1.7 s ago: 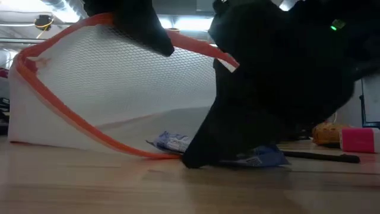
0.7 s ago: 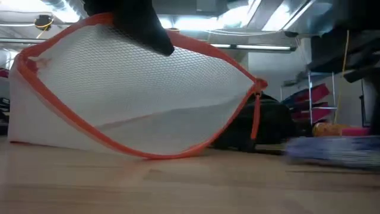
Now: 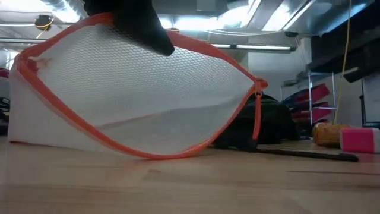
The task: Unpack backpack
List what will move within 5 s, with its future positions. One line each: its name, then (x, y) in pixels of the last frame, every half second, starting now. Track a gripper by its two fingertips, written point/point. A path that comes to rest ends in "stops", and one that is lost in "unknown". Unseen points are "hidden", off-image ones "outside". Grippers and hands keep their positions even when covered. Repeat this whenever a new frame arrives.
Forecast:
white mesh pouch with orange zipper: (128, 92) (129, 93) (129, 94) (124, 95) (119, 96) (113, 97) (110, 98) (102, 99) (97, 99) (92, 97) (85, 96)
left gripper: (170, 53)/(163, 49) (172, 54)/(165, 49) (173, 55)/(166, 50) (170, 56)/(163, 52) (167, 58)/(160, 53) (160, 62)/(153, 57) (156, 63)/(148, 58) (149, 71)/(142, 66) (144, 74)/(137, 69) (138, 69)/(130, 64) (125, 64)/(117, 60)
right gripper: outside outside outside outside (89, 110)/(110, 83) (82, 110)/(106, 83) (71, 98)/(101, 77) (71, 100)/(101, 81) (70, 99)/(101, 80) (69, 97)/(102, 75) (71, 103)/(104, 77)

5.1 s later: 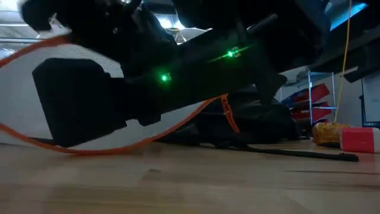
white mesh pouch with orange zipper: (83, 96) (71, 86) (68, 109) (68, 109) (68, 109) (76, 109) (99, 110) (138, 104) (159, 87) (164, 79) (162, 93)
black marker: (39, 141) hidden (11, 139) (11, 139) (11, 139) (12, 140) (30, 141) (80, 138) (110, 123) (111, 117) hidden
left gripper: (122, 62)/(113, 58) (94, 43)/(92, 36) (102, 25)/(92, 18) (83, 71)/(62, 74) (89, 86)/(68, 89) (93, 88)/(72, 91) (99, 88)/(80, 92) (115, 81)/(97, 90) (123, 59)/(102, 80) (128, 35)/(99, 70) (135, 37)/(100, 73)
right gripper: (71, 104)/(104, 77) (74, 104)/(107, 80) (80, 101)/(107, 80) (92, 92)/(104, 83) (98, 88)/(102, 82) (99, 87)/(103, 81) (115, 82)/(119, 75) (154, 67)/(156, 59) (174, 46)/(175, 39) (177, 36)/(178, 29) (177, 36)/(178, 29)

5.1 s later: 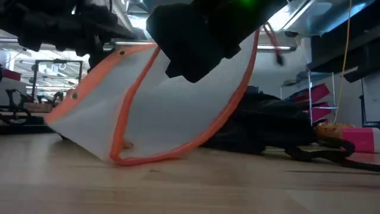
white mesh pouch with orange zipper: (161, 97) (176, 84) (277, 58) (306, 50) (310, 53) (301, 41) (297, 48) (265, 30) (137, 9) (50, 68) hidden
black marker: hidden hidden hidden hidden hidden hidden (347, 129) (369, 155) stops
left gripper: (137, 39)/(101, 74) (170, 32)/(156, 43) (247, 5)/(231, 16) (273, 10)/(258, 14) (273, 24)/(258, 31) outside outside outside outside outside outside
right gripper: (177, 36)/(178, 29) (211, 27)/(213, 20) outside outside outside outside (358, 100)/(374, 80) (354, 99)/(346, 77) (346, 88)/(343, 74) (331, 87)/(339, 77) (322, 84)/(336, 73)

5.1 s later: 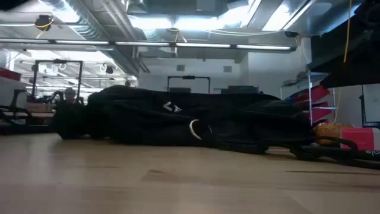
white mesh pouch with orange zipper: hidden (113, 98) (164, 119) (177, 136) (172, 141) (172, 140) (172, 140) (174, 141) (178, 141) (181, 141) (193, 141)
left gripper: outside (89, 53)/(80, 58) (51, 70)/(53, 68) (23, 64)/(17, 61) outside outside outside outside outside outside outside
right gripper: (321, 83)/(335, 71) (306, 71)/(315, 59) (243, 39)/(250, 45) (141, 29)/(164, 51) (76, 58)/(112, 76) (66, 77)/(103, 89) (65, 77)/(102, 89) (65, 78)/(103, 89) (67, 79)/(104, 89) (68, 80)/(105, 89) (122, 92)/(142, 95)

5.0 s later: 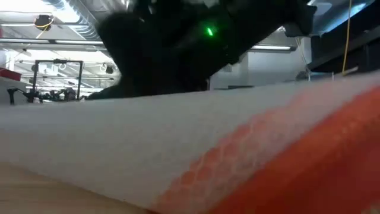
pink flower-shaped ring: hidden hidden hidden hidden hidden hidden hidden hidden (315, 6) (343, 25) hidden
left gripper: outside outside outside outside outside outside outside outside (69, 48)/(37, 33) (38, 86)/(11, 78) (25, 99)/(3, 93)
right gripper: (122, 92)/(142, 95) (133, 42)/(163, 45) outside outside outside outside outside outside outside (365, 9)/(377, 6) outside

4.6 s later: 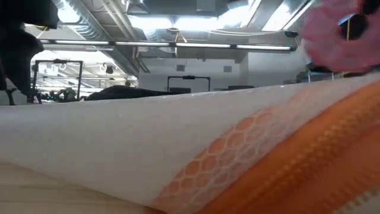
white mesh pouch with orange zipper: (193, 141) (193, 141) (193, 141) (193, 141) (193, 141) (197, 142) (205, 144) (202, 146) (199, 137) (196, 128) (193, 119)
left gripper: (31, 95)/(5, 89) (23, 100)/(3, 94) (16, 104)/(1, 99) (23, 90)/(0, 81) (52, 69)/(5, 58) (60, 84)/(6, 74) (50, 121)/(0, 113) (45, 111)/(0, 101) outside outside outside
right gripper: (365, 9)/(377, 6) outside outside outside (249, 44)/(285, 30) (244, 64)/(272, 55) (235, 98)/(249, 98) (211, 95)/(221, 96) outside outside outside

